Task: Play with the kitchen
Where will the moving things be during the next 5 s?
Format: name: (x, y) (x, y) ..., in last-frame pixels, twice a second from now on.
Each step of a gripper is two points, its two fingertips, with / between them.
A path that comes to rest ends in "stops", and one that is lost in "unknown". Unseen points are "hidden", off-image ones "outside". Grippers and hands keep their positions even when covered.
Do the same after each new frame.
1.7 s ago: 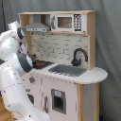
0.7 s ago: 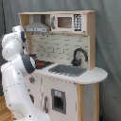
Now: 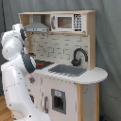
small silver pot: (31, 57) (31, 52) (31, 47) (36, 48) (40, 49) (42, 51) (43, 53) (43, 55) (44, 57) (45, 58) hidden
gripper: (28, 59)/(28, 59) (26, 51)/(26, 51) (29, 48)/(29, 48) (33, 48)/(33, 48) (36, 49)/(36, 49) (37, 51)/(37, 51) (37, 53)/(37, 53) (37, 56)/(37, 56) (38, 58)/(38, 58) (39, 60)/(39, 60) (40, 62)/(40, 62)

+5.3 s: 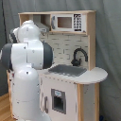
small silver pot: hidden hidden (57, 58) (63, 60) (68, 64) (71, 68) (72, 70) (71, 71) (70, 71) stops
gripper: (42, 63)/(42, 63) (46, 62)/(46, 62) (52, 62)/(52, 62) (58, 63)/(58, 63) (64, 66)/(64, 66) (67, 70)/(67, 70) (68, 72)/(68, 72) (69, 70)/(67, 74) (69, 68)/(67, 73) (63, 59)/(61, 64) (57, 55)/(55, 60)

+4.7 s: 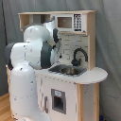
gripper: (61, 56)/(59, 62) (56, 54)/(53, 59) (50, 51)/(48, 57) (44, 51)/(42, 57) (40, 50)/(38, 56) (34, 49)/(33, 54) (30, 47)/(29, 53) (27, 46)/(27, 51) (24, 44)/(25, 49) (18, 44)/(21, 48) (14, 46)/(18, 49)

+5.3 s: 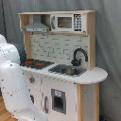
gripper: (13, 47)/(17, 50) (12, 49)/(17, 52) (9, 51)/(15, 54) (6, 54)/(13, 57) (6, 58)/(13, 60) (6, 64)/(15, 64) (10, 69)/(18, 71) (11, 73)/(19, 74) (11, 72)/(19, 74) (13, 72)/(17, 73) (15, 73)/(15, 73)

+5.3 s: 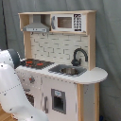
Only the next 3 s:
gripper: (15, 73)/(15, 73) (15, 73)/(15, 73) (15, 73)/(15, 73) (15, 73)/(15, 73) (15, 73)/(15, 73) (15, 73)/(15, 73) (12, 68)/(16, 77)

